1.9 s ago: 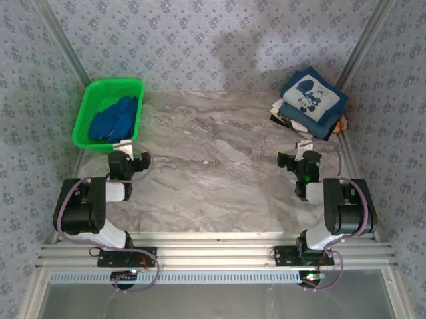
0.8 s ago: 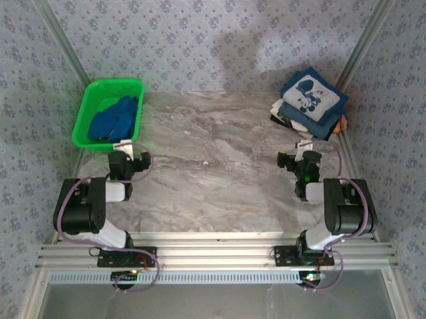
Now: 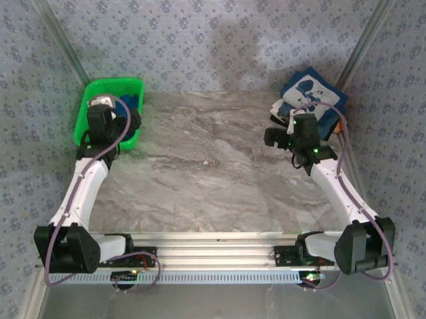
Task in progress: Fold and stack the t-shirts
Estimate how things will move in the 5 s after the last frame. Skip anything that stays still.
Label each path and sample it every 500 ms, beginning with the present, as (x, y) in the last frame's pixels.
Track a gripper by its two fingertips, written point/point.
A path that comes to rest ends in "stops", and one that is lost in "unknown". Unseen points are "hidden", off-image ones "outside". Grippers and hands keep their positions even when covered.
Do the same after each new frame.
blue t-shirt: (114, 122) (115, 121) (116, 120) (117, 118) (124, 96) (155, 66) (213, 87) (218, 152) (215, 166) stops
robot's left gripper: (107, 121)/(132, 112) (103, 130)/(122, 120) (113, 134)/(128, 127) (120, 122)/(121, 122) (111, 72)/(111, 72) (126, 0)/(126, 0) (208, 33)/(208, 33) (184, 142)/(184, 141) (169, 150)/(175, 145) (161, 141)/(173, 131) (162, 141)/(175, 132)
robot's right gripper: (270, 133)/(294, 135) (253, 135)/(276, 136) (244, 140)/(266, 140) (243, 140)/(265, 141) (241, 138)/(264, 139) (240, 137)/(262, 139) (264, 136)/(285, 143) (262, 142)/(283, 149) (259, 166)/(278, 172) (266, 179)/(277, 184) (270, 178)/(275, 180)

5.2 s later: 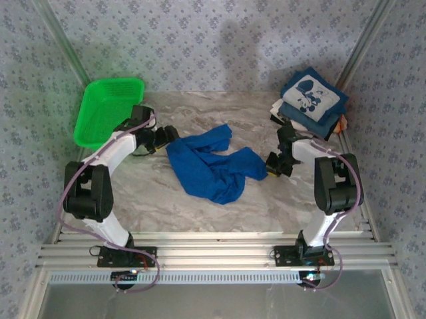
blue t-shirt: (212, 165) (214, 165) (210, 169) (208, 172) (208, 172) (208, 173) (204, 174) (201, 174) (199, 178) stops
robot's left gripper: (163, 146)/(176, 137) (173, 153)/(182, 147) (170, 162)/(170, 162) (161, 145)/(175, 135) (190, 126)/(205, 125) (199, 142)/(206, 143) (186, 135)/(186, 135) (160, 159)/(160, 159) (141, 190)/(145, 185) (151, 139)/(169, 133) (187, 142)/(200, 147)
robot's right gripper: (270, 173)/(270, 173) (270, 158)/(271, 158) (294, 157)/(294, 157) (265, 167)/(276, 172) (259, 164)/(275, 171) (255, 162)/(275, 170) (254, 159)/(273, 167) (251, 158)/(270, 166) (246, 159)/(264, 166) (246, 158)/(264, 165) (247, 162)/(266, 168)

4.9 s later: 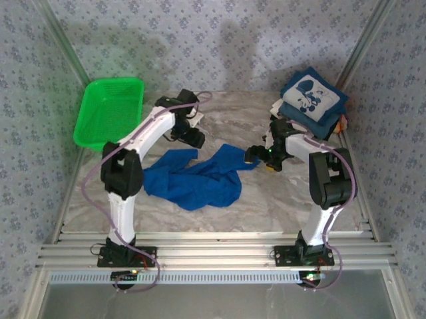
robot's left gripper: (184, 140)/(198, 145) (187, 147)/(198, 154) (188, 153)/(189, 153) (177, 134)/(177, 134) (150, 182)/(150, 182) (131, 193)/(131, 189) (125, 192)/(128, 176) (135, 212)/(144, 196) (134, 203)/(140, 192) (135, 192)/(135, 192) (126, 161)/(126, 161)
robot's right gripper: (247, 162)/(266, 168) (250, 163)/(268, 170) (251, 163)/(269, 169) (251, 162)/(269, 168) (245, 157)/(263, 163) (238, 157)/(256, 162) (239, 158)/(256, 163) (240, 158)/(257, 163) (240, 158)/(257, 163) (243, 157)/(260, 163) (248, 151)/(266, 157)

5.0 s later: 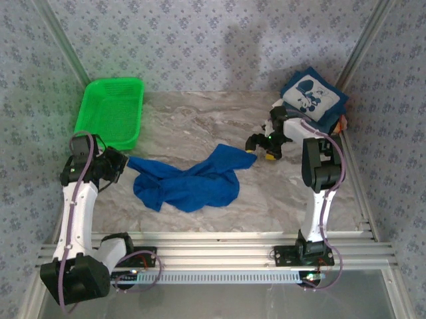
blue t-shirt: (190, 180) (186, 178) (181, 178) (182, 179) (185, 180) stops
robot's left gripper: (126, 161)/(126, 161) (123, 147)/(123, 147) (126, 145)/(126, 145) (135, 164)/(135, 164) (155, 186)/(155, 186) (155, 197)/(158, 190) (163, 203)/(170, 194) (166, 198)/(174, 191) (169, 197)/(173, 194) (167, 187)/(167, 187) (158, 166)/(158, 166)

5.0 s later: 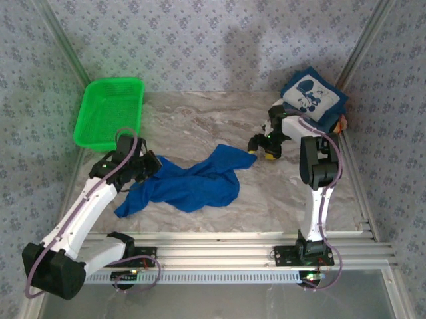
blue t-shirt: (186, 181) (184, 181) (184, 181) (182, 180) (186, 167) (198, 138) (186, 98) (203, 94) (218, 97) (209, 105) (223, 122)
robot's left gripper: (158, 166)/(158, 166) (147, 163)/(147, 163) (144, 164)/(144, 164) (140, 164)/(140, 164) (131, 140)/(131, 140) (122, 114)/(122, 114) (99, 68)/(99, 68) (96, 61)/(96, 61) (92, 52)/(92, 52) (77, 69)/(77, 69) (103, 92)/(103, 92)
robot's right gripper: (250, 153)/(265, 158) (250, 155)/(264, 158) (248, 155)/(259, 157) (246, 157)/(248, 157) (264, 121)/(264, 121) (277, 87)/(277, 87) (307, 36)/(307, 37) (334, 28)/(335, 28) (365, 3)/(365, 3) outside outside

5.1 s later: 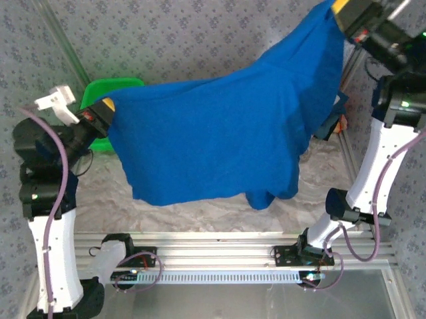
blue t-shirt: (228, 126) (220, 152) (225, 163) (230, 170) (230, 171) (230, 171) (230, 171) (230, 171) (217, 158) (210, 136) (210, 105)
robot's left gripper: (109, 100)/(109, 100) (127, 136)/(127, 136) (149, 172)/(149, 172) (155, 185)/(156, 183) (151, 187)/(156, 178) (152, 187)/(157, 178) (153, 182)/(157, 175) (155, 181)/(157, 178) (154, 164)/(154, 164) (113, 96)/(113, 96) (73, 59)/(73, 59)
robot's right gripper: outside/(336, 0) (286, 72)/(287, 72) (285, 110)/(285, 110) (280, 123)/(281, 123) (278, 125)/(278, 125) (277, 126)/(277, 126) (276, 128)/(277, 128) (277, 128)/(277, 128) (278, 125)/(278, 125) (320, 71)/(321, 71) (362, 29)/(362, 29)

